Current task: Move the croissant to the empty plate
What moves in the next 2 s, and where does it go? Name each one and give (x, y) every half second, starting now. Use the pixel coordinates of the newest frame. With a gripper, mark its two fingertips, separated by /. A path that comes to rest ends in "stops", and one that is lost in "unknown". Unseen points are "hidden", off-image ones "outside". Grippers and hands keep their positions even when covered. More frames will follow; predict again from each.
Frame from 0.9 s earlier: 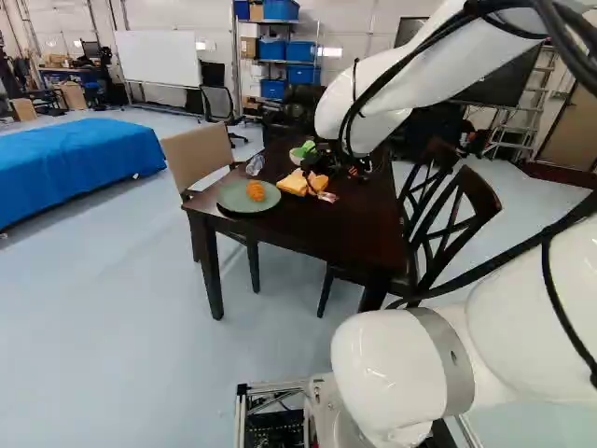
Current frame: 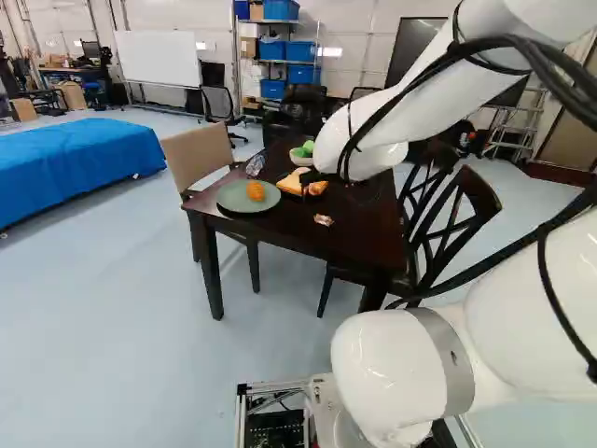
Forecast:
small shiny snack packet: (324, 220) (321, 239) (320, 254) (320, 265) (320, 271)
robot's right gripper: (307, 185)/(347, 185) (307, 192)/(346, 192) (307, 199)/(346, 198) (308, 203)/(347, 202) (308, 205)/(348, 205)

